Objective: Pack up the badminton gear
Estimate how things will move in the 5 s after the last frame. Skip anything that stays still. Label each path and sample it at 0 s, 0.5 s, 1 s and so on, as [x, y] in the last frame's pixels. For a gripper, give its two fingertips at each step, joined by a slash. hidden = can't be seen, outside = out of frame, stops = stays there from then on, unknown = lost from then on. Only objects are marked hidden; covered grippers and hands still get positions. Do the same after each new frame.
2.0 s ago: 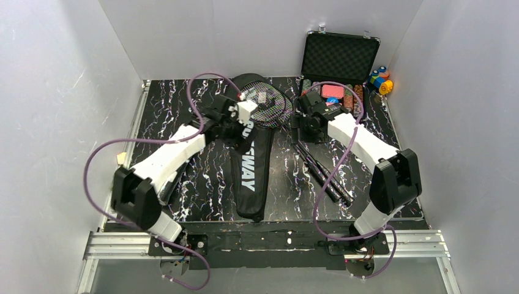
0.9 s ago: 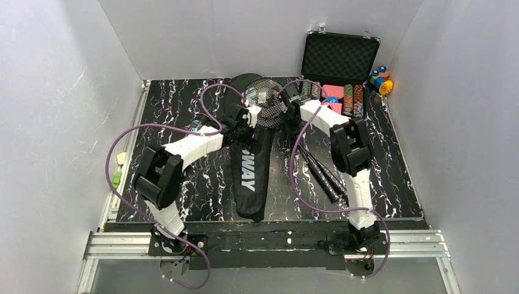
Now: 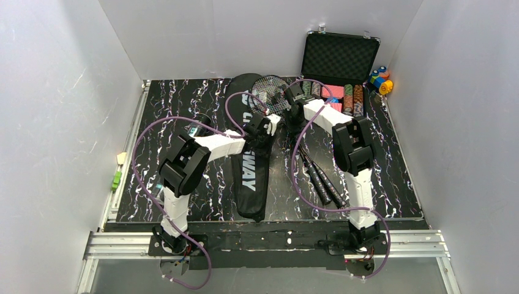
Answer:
black racket bag: [250, 142] [245, 142] [232, 146] [230, 148] [232, 150] [232, 149] [233, 149] [234, 149] [234, 150] [234, 155] [234, 155]
left gripper: [264, 149]/[269, 145] [260, 152]/[264, 148] [243, 142]/[246, 139] [236, 149]/[239, 146] [237, 148]/[240, 144] [239, 145]/[242, 142] [239, 144]/[242, 141] [239, 142]/[242, 139] [239, 143]/[242, 140] [237, 148]/[240, 145] [232, 158]/[235, 155]
right gripper: [289, 133]/[294, 131] [289, 133]/[294, 131] [289, 134]/[294, 131] [289, 135]/[298, 132] [260, 161]/[261, 152] [244, 169]/[245, 160] [241, 173]/[241, 165] [242, 173]/[243, 166] [250, 174]/[250, 168] [250, 183]/[249, 179] [246, 178]/[245, 174]

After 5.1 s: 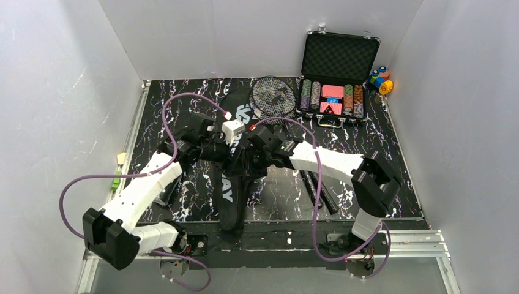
black racket bag: [234, 154] [234, 150] [234, 150] [234, 148] [234, 145] [231, 141] [229, 154] [229, 160] stops
left gripper: [230, 162]/[234, 158] [226, 174]/[229, 171] [228, 173]/[232, 170] [223, 163]/[226, 160] [217, 153]/[220, 149] [206, 144]/[209, 141] [206, 163]/[209, 159] [208, 172]/[211, 168] stops
right gripper: [245, 175]/[244, 171] [243, 167]/[243, 163] [244, 165]/[243, 161] [246, 171]/[245, 167] [248, 177]/[247, 173] [247, 175]/[246, 171] [256, 162]/[255, 158] [261, 152]/[260, 148] [259, 148]/[258, 144] [260, 146]/[259, 142] [261, 144]/[260, 140]

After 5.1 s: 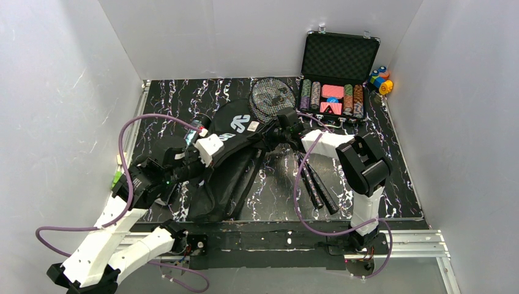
black racket bag: [228, 161] [227, 163] [230, 182] [236, 184] [238, 182] [240, 180] [234, 179] [232, 175] [231, 171] stops
left gripper: [209, 172]/[212, 169] [209, 173]/[212, 170] [218, 165]/[221, 162] [232, 154]/[235, 151] [234, 153]/[237, 150] [236, 152]/[239, 149] [230, 148]/[233, 145] [226, 141]/[228, 137] [223, 137]/[226, 134] stops
right gripper: [261, 144]/[260, 140] [259, 139]/[258, 135] [246, 142]/[245, 137] [248, 140]/[247, 136] [250, 138]/[249, 134] [253, 137]/[252, 133] [271, 136]/[272, 129] [290, 144]/[298, 140] [293, 147]/[303, 144] [292, 147]/[302, 145] [290, 150]/[299, 148]

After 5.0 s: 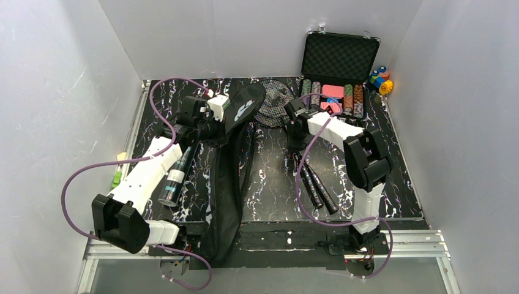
black racket bag: [230, 170] [230, 170] [229, 169] [229, 169] [229, 169] [229, 169] [228, 169] [228, 168] [227, 162] [226, 158] [226, 158]
black badminton racket: [291, 142] [294, 142] [294, 142] [293, 143] [287, 144] [283, 146] [286, 145] [297, 151] [302, 191] [297, 207] [297, 211]
left gripper: [222, 137]/[225, 134] [221, 137]/[223, 134] [220, 137]/[223, 134] [219, 137]/[222, 134] [219, 137]/[221, 134] [219, 137]/[221, 134] [220, 137]/[223, 134] [225, 137]/[227, 134] [230, 131]/[232, 128] [232, 129]/[234, 125] [233, 127]/[235, 124]
right gripper: [290, 150]/[299, 148] [294, 147]/[303, 144] [297, 148]/[306, 146] [296, 154]/[303, 152] [288, 151]/[293, 150] [283, 147]/[287, 146] [285, 145]/[289, 144] [298, 154]/[302, 153] [303, 191]/[307, 189] [293, 207]/[297, 205] [292, 211]/[296, 210]

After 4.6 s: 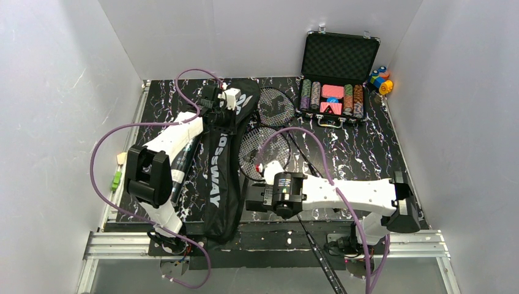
black racket bag: [226, 158] [226, 158] [226, 158] [226, 159] [226, 161] [227, 162] [229, 163] [232, 165] [236, 167] [232, 167] [230, 165]
black badminton racket: [296, 210] [297, 211] [295, 211] [282, 198] [268, 185] [255, 172] [247, 164] [244, 165] [245, 171] [240, 167] [236, 166]
right gripper: [291, 210]/[295, 208] [292, 212]/[296, 210] [287, 211]/[291, 210] [276, 200]/[280, 199] [265, 188]/[269, 187] [254, 176]/[258, 174] [247, 168]/[251, 166] [245, 166]/[249, 164] [246, 157]/[253, 150] [289, 137]/[300, 136] [293, 142]/[303, 140]

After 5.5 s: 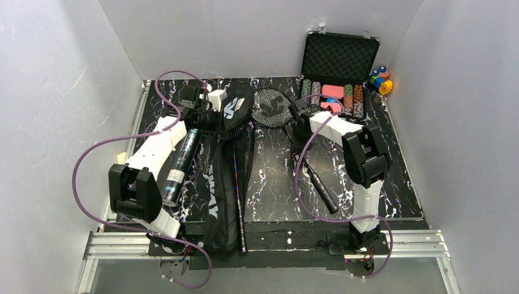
black badminton racket: [234, 165] [233, 164] [234, 163] [234, 162] [234, 161] [235, 162] [237, 163] [239, 164] [242, 164] [244, 165] [247, 166]
second black badminton racket: [296, 148] [285, 151] [294, 168] [301, 186] [285, 208] [267, 201] [261, 185] [254, 169] [252, 160] [252, 163] [252, 165]
left gripper: [221, 129]/[223, 126] [218, 128]/[221, 125] [220, 128]/[223, 125] [222, 127]/[225, 124] [224, 125]/[226, 122] [225, 125]/[228, 122] [228, 125]/[231, 122] [231, 126]/[233, 123] stops
right gripper: [293, 149]/[301, 146] [284, 152]/[288, 150] [294, 170]/[298, 169] [302, 189]/[306, 188] [284, 210]/[288, 208] [264, 203]/[268, 201] [258, 189]/[262, 187] [253, 174]/[257, 172] [252, 164]/[256, 163] [260, 164]/[266, 164] [268, 163]/[275, 165]

